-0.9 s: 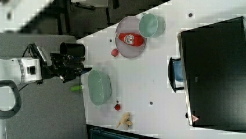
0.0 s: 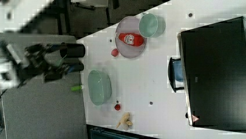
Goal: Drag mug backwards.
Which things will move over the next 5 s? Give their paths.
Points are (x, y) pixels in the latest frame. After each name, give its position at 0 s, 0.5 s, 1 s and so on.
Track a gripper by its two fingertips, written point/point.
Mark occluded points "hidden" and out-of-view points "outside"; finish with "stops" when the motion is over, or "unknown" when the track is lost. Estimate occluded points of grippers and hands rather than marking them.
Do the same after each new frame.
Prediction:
green mug: (152, 25) (152, 25) (152, 25) (152, 25) (152, 27) (154, 37) (155, 46) (157, 62) (158, 75) (158, 86) (159, 91)
black robot gripper: (70, 46)/(78, 65) (125, 33)/(130, 51) (151, 28)/(155, 44) (155, 28)/(159, 43) (157, 31)/(162, 44) (157, 44)/(160, 53) (157, 56)/(158, 62) (158, 73)/(158, 77) (158, 86)/(158, 91) (157, 95)/(156, 102) (151, 93)/(149, 108)

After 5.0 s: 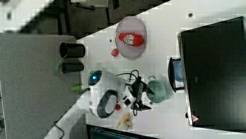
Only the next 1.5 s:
black robot gripper: (155, 94)/(152, 109) (111, 84)/(114, 102) (68, 74)/(76, 95) (75, 70)/(79, 90)

